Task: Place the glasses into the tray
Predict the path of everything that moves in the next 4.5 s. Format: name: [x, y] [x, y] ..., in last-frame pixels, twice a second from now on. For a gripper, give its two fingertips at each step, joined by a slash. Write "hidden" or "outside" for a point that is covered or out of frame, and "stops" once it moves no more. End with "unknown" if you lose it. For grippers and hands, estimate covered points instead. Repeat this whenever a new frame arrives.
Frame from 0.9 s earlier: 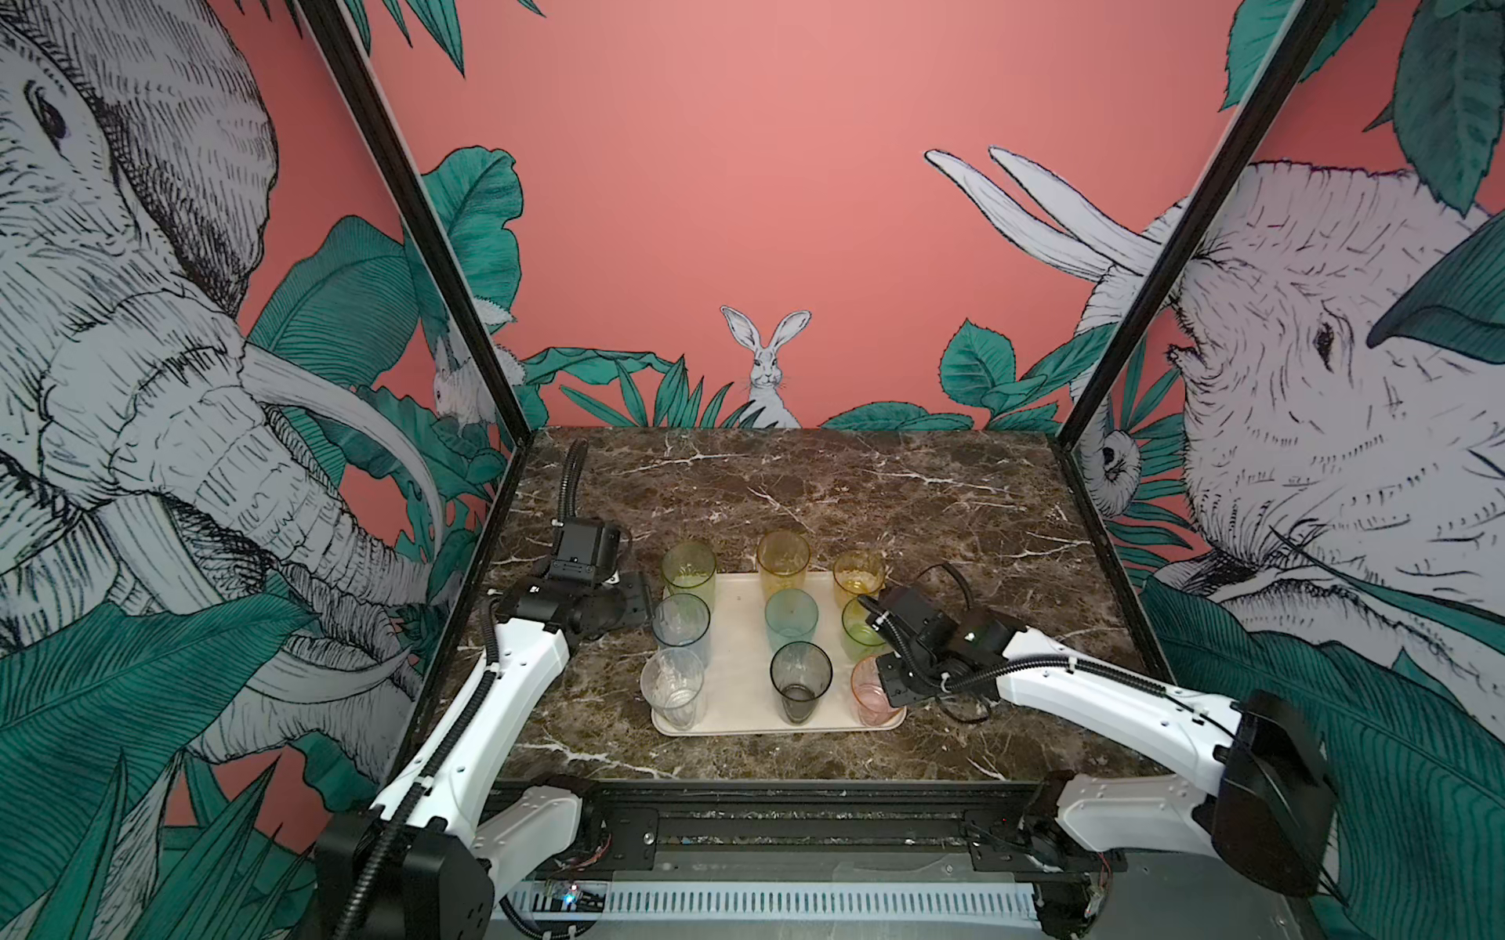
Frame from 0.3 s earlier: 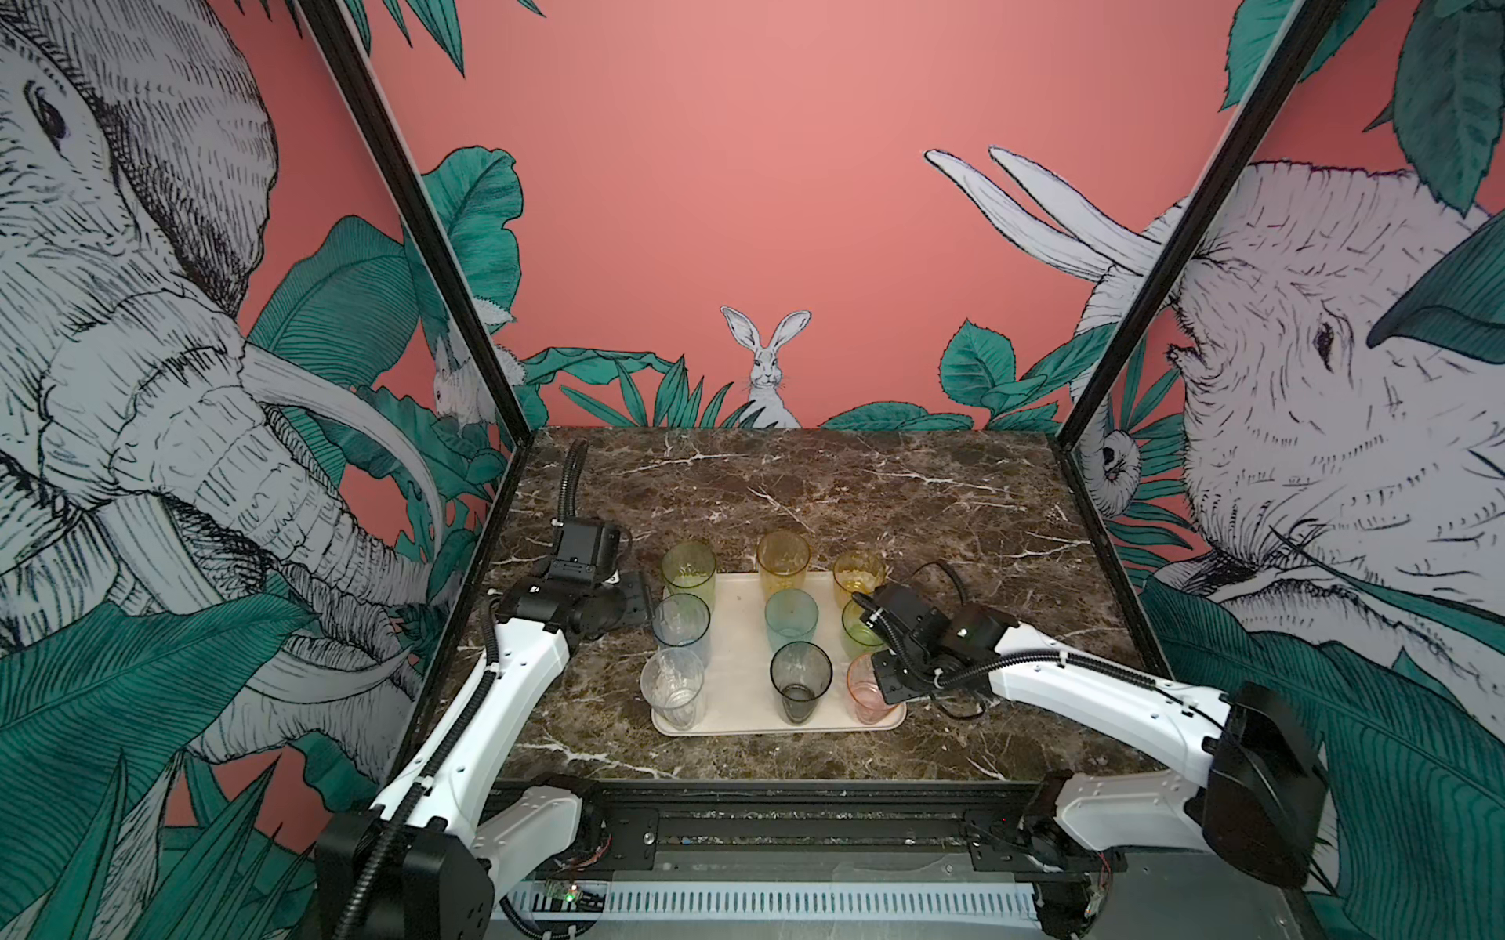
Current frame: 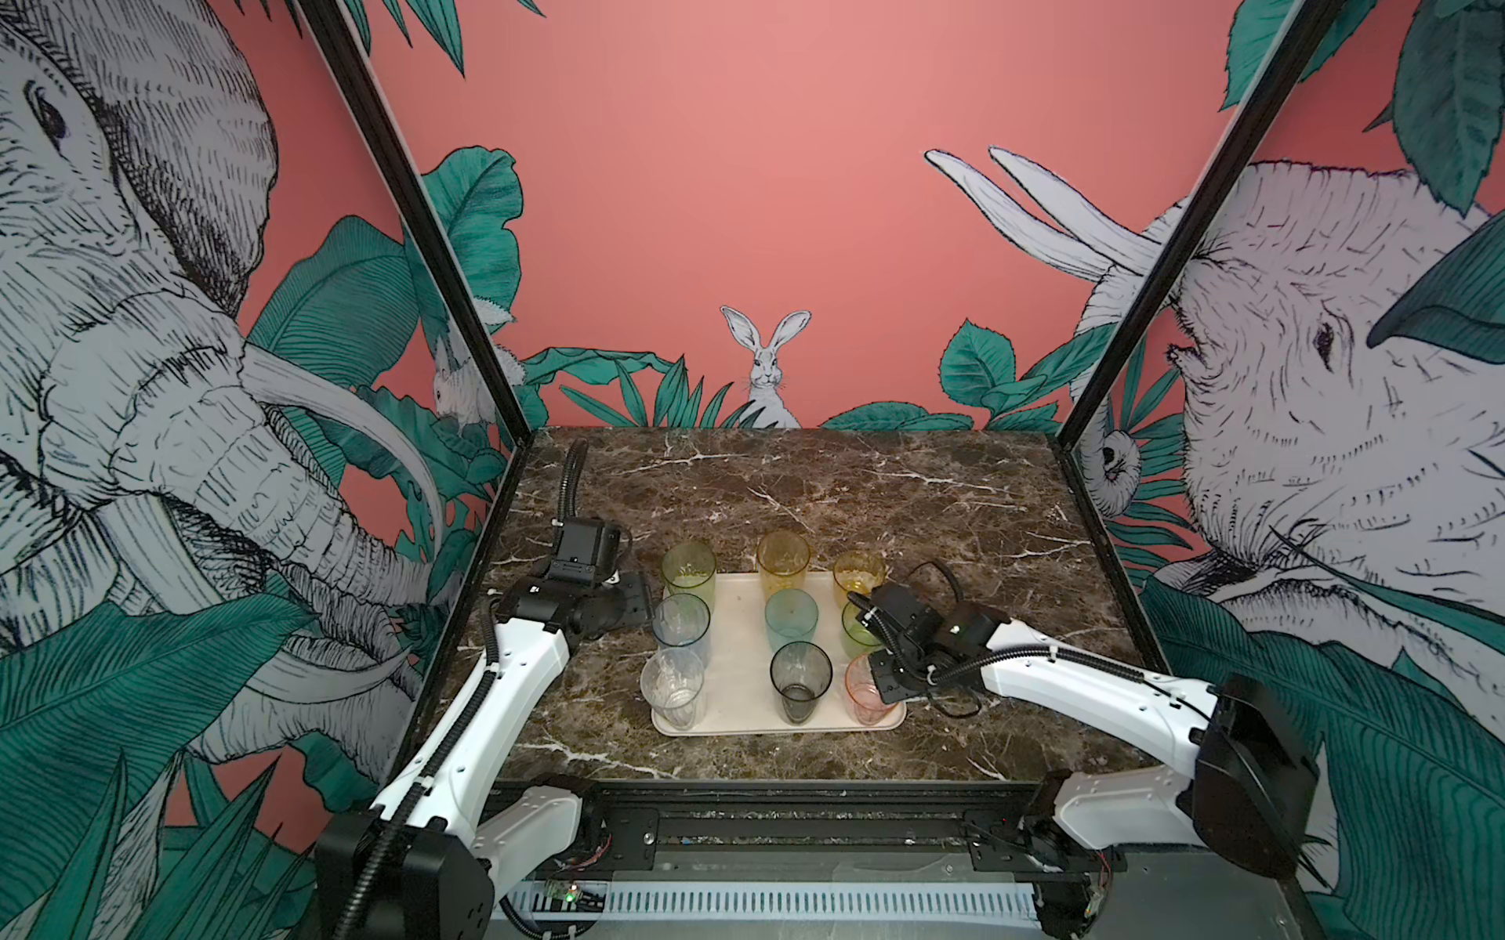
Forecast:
robot's left gripper: [608, 607]/[648, 596] [608, 608]/[647, 596] [607, 606]/[646, 594] [599, 598]/[640, 587] [581, 562]/[625, 552] [556, 520]/[620, 508] [542, 551]/[604, 539] [533, 588]/[592, 575] [556, 566]/[614, 558] [566, 557]/[624, 553]
robot's right gripper: [891, 678]/[895, 677] [880, 675]/[902, 669] [876, 669]/[911, 659] [895, 630]/[937, 617] [916, 567]/[973, 556] [957, 507]/[1026, 513] [1004, 539]/[1067, 557] [1008, 574]/[1070, 587] [984, 573]/[1043, 581] [984, 557]/[1043, 566]

